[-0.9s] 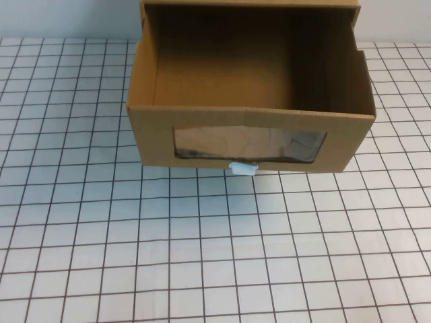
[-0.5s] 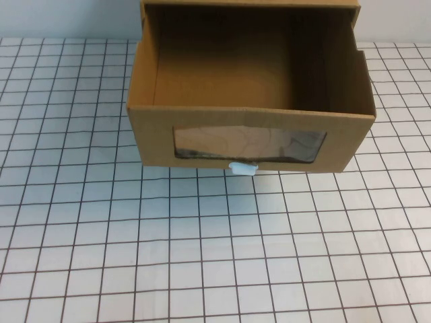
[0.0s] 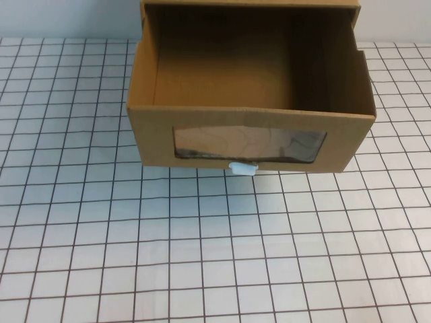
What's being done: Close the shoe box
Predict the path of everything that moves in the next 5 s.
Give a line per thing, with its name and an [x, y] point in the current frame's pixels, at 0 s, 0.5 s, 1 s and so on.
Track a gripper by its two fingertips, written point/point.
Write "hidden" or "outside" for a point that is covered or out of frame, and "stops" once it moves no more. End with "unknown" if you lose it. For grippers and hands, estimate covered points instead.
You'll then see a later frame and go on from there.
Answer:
brown cardboard shoe box drawer: [250, 90] [250, 90] [250, 90] [250, 90] [250, 90] [250, 90] [250, 90] [250, 87] [250, 74] [249, 58] [247, 50]
right gripper: outside outside outside outside outside outside [348, 124]/[348, 137] [333, 119]/[333, 132] [315, 86]/[315, 97] [294, 53]/[294, 65] [292, 32]/[292, 43]

